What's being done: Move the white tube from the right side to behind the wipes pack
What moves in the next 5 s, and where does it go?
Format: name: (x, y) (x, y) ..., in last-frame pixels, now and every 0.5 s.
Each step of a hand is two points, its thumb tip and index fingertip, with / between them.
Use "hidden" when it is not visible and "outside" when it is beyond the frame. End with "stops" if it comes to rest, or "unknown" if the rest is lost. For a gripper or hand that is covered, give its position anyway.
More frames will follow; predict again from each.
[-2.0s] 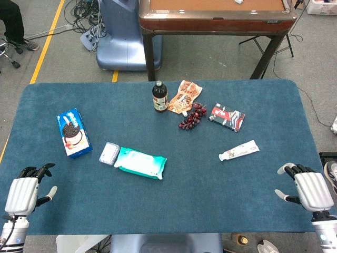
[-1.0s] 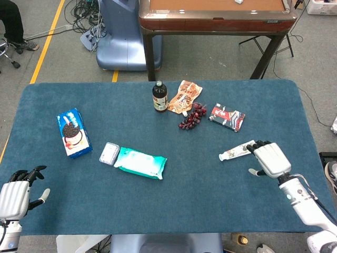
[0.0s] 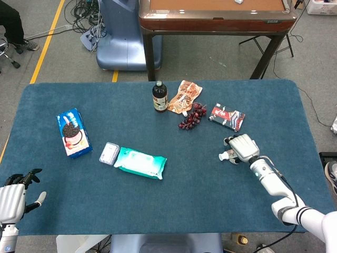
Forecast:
white tube: (240, 151) (239, 151) (235, 153) (220, 154) (202, 151) (186, 151) (178, 152) (174, 153) (173, 153) stops
left robot hand: (45, 193)/(42, 170) (45, 192)/(42, 169) (48, 189)/(46, 167) (56, 182)/(58, 159) (81, 174)/(92, 148) (104, 178)/(125, 154) (120, 184)/(143, 162) (129, 185)/(152, 163) stops
right robot hand: (231, 160)/(225, 144) (229, 158)/(226, 147) (224, 158)/(222, 148) (209, 159)/(204, 149) (192, 159)/(184, 151) (177, 160)/(167, 153) (168, 161)/(157, 153) (165, 162)/(154, 155) stops

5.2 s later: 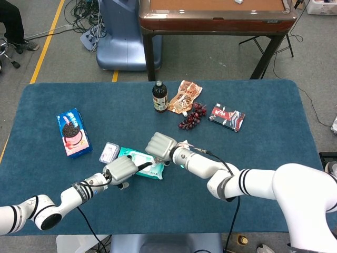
white tube: (170, 153) (169, 153) (168, 152) (168, 152) (165, 151) (163, 153) (166, 151) (176, 143) (174, 144) (168, 143) (165, 142)
left robot hand: (128, 184)/(152, 163) (130, 184)/(153, 163) (130, 184)/(153, 163) (129, 184)/(152, 164) (129, 185)/(149, 168) (130, 184)/(147, 170) (124, 183)/(141, 167) (112, 182)/(133, 160) (104, 181)/(124, 156) (102, 180)/(121, 154) (94, 173)/(108, 145)
right robot hand: (162, 163)/(152, 154) (162, 162)/(152, 154) (161, 162)/(152, 153) (160, 162)/(151, 153) (158, 161)/(149, 152) (155, 163)/(145, 153) (157, 158)/(149, 147) (164, 147)/(159, 135) (163, 146)/(160, 136) (162, 143)/(155, 128) (181, 140)/(172, 115)

